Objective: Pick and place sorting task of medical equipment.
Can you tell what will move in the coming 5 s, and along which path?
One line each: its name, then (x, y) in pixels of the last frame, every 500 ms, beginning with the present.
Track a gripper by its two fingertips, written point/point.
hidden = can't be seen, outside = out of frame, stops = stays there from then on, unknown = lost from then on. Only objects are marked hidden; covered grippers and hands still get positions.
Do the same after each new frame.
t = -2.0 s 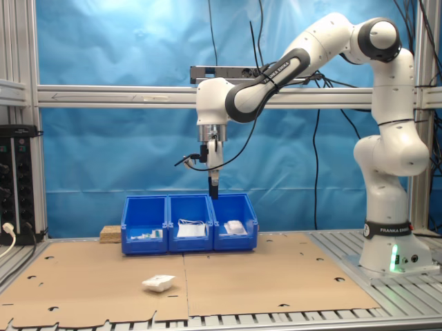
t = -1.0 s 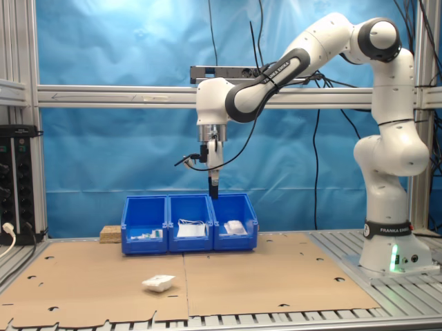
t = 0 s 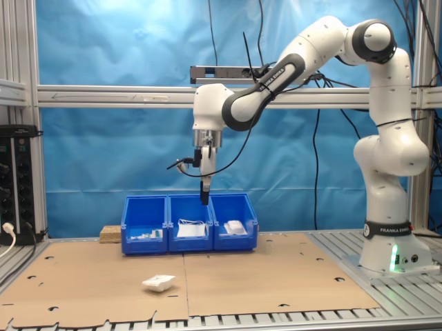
robot gripper with black fingers: (205, 204)/(202, 201) (188, 219)/(186, 214) (177, 232)/(175, 227) (178, 242)/(173, 237) (178, 256)/(169, 248) (168, 260)/(158, 250) (162, 265)/(152, 254) (164, 271)/(153, 260) (166, 277)/(155, 265) (164, 283)/(153, 272) (166, 288)/(155, 276)

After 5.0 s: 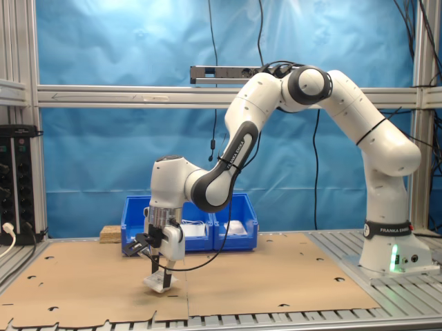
robot gripper with black fingers: (166, 288)/(155, 276) (167, 288)/(155, 276) (167, 288)/(156, 276) (168, 289)/(156, 277) (168, 289)/(157, 278) (169, 290)/(157, 278) stops

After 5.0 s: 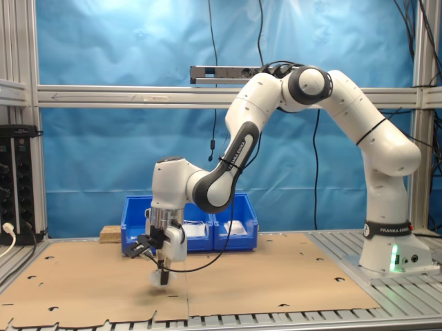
white plastic medical packet: (162, 278) (149, 240) (154, 197) (174, 192) (198, 196) (222, 200) (226, 201) (231, 201) stops
robot gripper with black fingers: (164, 285)/(160, 280) (151, 246)/(148, 241) (155, 203)/(152, 199) (175, 197)/(173, 193) (199, 201)/(197, 197) (223, 204)/(222, 201) (227, 205)/(226, 202) (232, 206)/(231, 203) (234, 203)/(234, 200) stops

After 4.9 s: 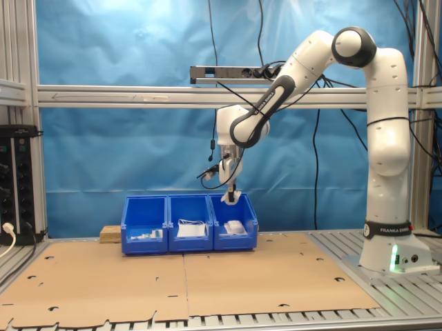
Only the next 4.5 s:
white plastic medical packet: (231, 198) (231, 199) (231, 199) (233, 219) (233, 227) stops
robot gripper with black fingers: (231, 202)/(232, 199) (231, 203)/(232, 200) (231, 203)/(232, 200) (230, 204)/(234, 199) (228, 203)/(233, 197) (217, 198)/(220, 194) (204, 194)/(204, 192) (203, 198)/(202, 195) (203, 201)/(200, 198) (202, 203)/(198, 199)

